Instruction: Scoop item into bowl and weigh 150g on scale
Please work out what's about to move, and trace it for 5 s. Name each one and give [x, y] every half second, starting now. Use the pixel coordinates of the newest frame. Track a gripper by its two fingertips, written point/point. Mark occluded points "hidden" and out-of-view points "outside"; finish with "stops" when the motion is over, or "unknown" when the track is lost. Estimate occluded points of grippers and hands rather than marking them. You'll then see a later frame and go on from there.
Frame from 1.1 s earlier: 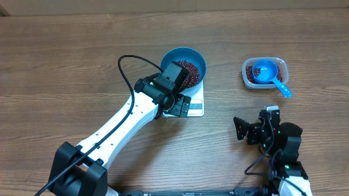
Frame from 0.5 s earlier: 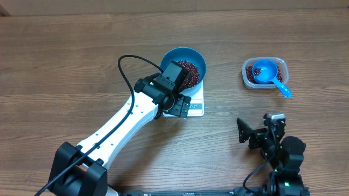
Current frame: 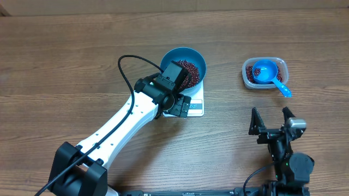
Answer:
robot's left gripper: [157, 102]/[183, 108] [157, 102]/[183, 108] [157, 102]/[183, 108] [157, 102]/[183, 108] [157, 102]/[183, 108] [157, 102]/[183, 108] [157, 102]/[183, 108] [157, 102]/[183, 108] [157, 101]/[184, 107] [152, 93]/[181, 100] [113, 105]/[147, 112]

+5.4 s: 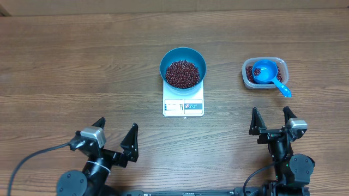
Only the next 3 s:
robot's left gripper: [106, 118]/[136, 124] [111, 107]/[139, 117] [116, 112]/[143, 117] [104, 115]/[132, 116] stops

